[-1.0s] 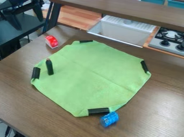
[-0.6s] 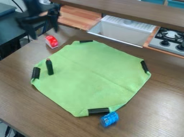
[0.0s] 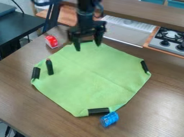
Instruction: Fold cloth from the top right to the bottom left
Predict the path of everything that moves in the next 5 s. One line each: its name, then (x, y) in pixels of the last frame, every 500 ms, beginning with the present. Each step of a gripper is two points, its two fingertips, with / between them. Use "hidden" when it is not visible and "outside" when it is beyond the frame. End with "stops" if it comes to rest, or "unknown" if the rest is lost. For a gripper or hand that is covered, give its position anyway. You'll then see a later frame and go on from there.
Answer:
green cloth with taped corners: (91, 77) (91, 77) (91, 77) (91, 77) (91, 77) (93, 77) (94, 77) (93, 78) (86, 80) (80, 78) (73, 70)
small dark bottle: (49, 67) (49, 67) (49, 67) (49, 67) (50, 67) (52, 67) (55, 67) stops
blue can: (110, 119) (110, 119) (110, 119) (110, 119) (110, 119) (110, 119) (111, 122) (115, 128) (120, 134) (121, 136) (119, 133)
robot gripper: (78, 51)/(99, 46) (106, 61)/(125, 58) (123, 65)/(143, 61) (130, 68)/(149, 65) (135, 71)/(153, 68) (138, 73)/(151, 70) (140, 68)/(146, 67) (134, 59)/(139, 57) (109, 54)/(114, 53) (82, 48)/(88, 46) (60, 40)/(66, 37)

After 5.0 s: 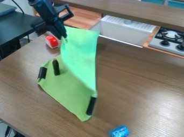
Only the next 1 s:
green cloth with taped corners: (73, 70) (67, 72) (62, 78)
blue can: (119, 133) (115, 128) (112, 123)
robot gripper: (60, 40)/(66, 37) (47, 44)/(53, 42) (34, 52)/(43, 51)

